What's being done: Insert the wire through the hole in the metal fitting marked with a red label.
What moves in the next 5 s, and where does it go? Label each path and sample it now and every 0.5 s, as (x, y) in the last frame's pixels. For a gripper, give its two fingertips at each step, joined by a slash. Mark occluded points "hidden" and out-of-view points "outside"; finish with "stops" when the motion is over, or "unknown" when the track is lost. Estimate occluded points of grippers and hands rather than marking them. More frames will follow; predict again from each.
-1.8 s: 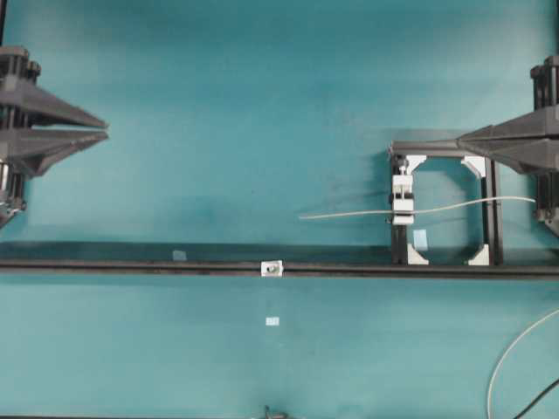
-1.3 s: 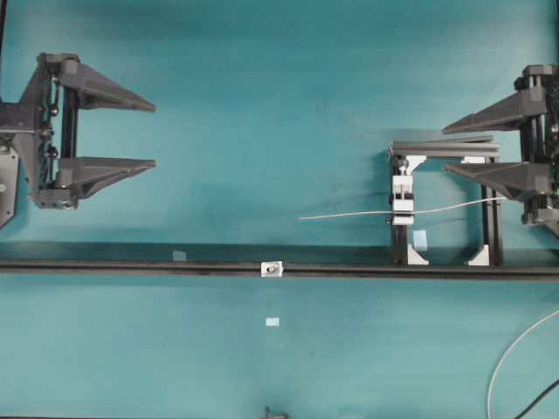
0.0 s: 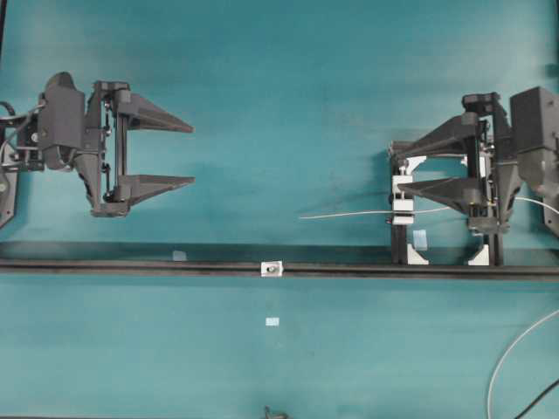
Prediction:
thin white wire: (428, 210) (428, 210) (428, 210) (428, 210) (428, 210) (428, 210) (428, 210) (428, 209) (430, 202) (431, 196) (436, 197)
robot's left gripper: (190, 126)/(191, 187) (192, 132)/(193, 192) (193, 139)/(193, 198) (194, 140)/(193, 199) (194, 142)/(193, 200) (194, 146)/(193, 204) (194, 146)/(193, 204) (194, 146)/(193, 204) (194, 146)/(193, 204) (195, 146)/(193, 204) (195, 149)/(193, 209)
robot's right gripper: (408, 191)/(408, 152) (390, 205)/(392, 167) (374, 214)/(376, 178) (355, 225)/(357, 190) (344, 233)/(347, 198) (339, 233)/(343, 199) (341, 221)/(342, 212) (341, 216)/(341, 215) (339, 214)/(339, 214) (345, 209)/(345, 208) (356, 209)/(356, 208)

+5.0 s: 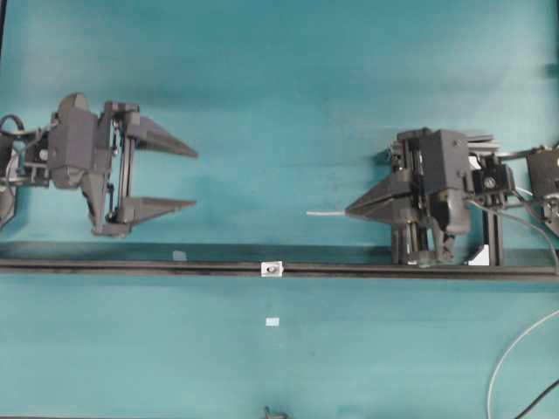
thin white wire: (437, 197) (439, 209) (441, 221) (439, 232) (438, 236) stops
robot's left gripper: (196, 152)/(193, 211) (192, 179)/(184, 238) (184, 191)/(175, 250) (181, 212)/(166, 271) (180, 221)/(164, 278) (204, 237)/(191, 291) (215, 244)/(201, 297) (219, 246)/(206, 297) stops
robot's right gripper: (356, 210)/(356, 209) (357, 238)/(357, 237) (359, 250)/(359, 249) (354, 268)/(354, 267) (354, 274)/(355, 274) (355, 277)/(355, 277) (354, 277)/(354, 276) (353, 275)/(353, 274) (353, 274)/(353, 273) stops

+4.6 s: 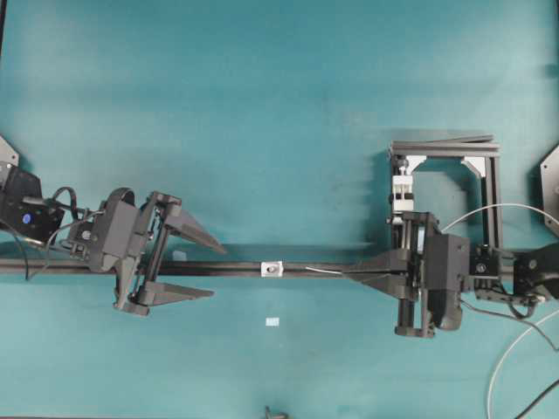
thin white wire: (438, 235) (435, 237) (432, 237) (430, 237) (427, 239) (424, 241) (423, 242) (419, 243) (414, 244) (409, 246) (406, 247)
robot's left gripper: (222, 247)/(208, 298) (222, 246)/(208, 298) (222, 247)/(209, 298) (223, 247)/(209, 298) (223, 247)/(209, 299) (223, 247)/(209, 299) (223, 247)/(209, 298) (223, 247)/(210, 299) (227, 249)/(213, 300) (233, 257)/(222, 297) (243, 258)/(233, 298)
robot's right gripper: (352, 273)/(352, 273) (348, 274)/(348, 273) (342, 274)/(342, 273) (337, 272)/(337, 272) (333, 272)/(333, 272) (330, 273)/(330, 272) (327, 272)/(327, 271) (325, 273)/(325, 272) (310, 270)/(310, 269) (300, 271)/(300, 270) (295, 271)/(295, 271)

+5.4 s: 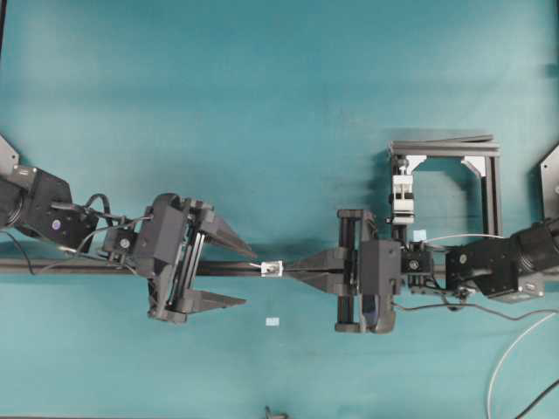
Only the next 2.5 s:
robot's left gripper: (250, 260)/(241, 299) (252, 256)/(245, 294) (254, 265)/(251, 282) (252, 272)/(252, 272) stops
robot's right gripper: (291, 271)/(291, 271) (292, 271)/(292, 271) (292, 271)/(292, 271) (293, 271)/(293, 271) (293, 272)/(293, 271) (300, 308)/(301, 248)

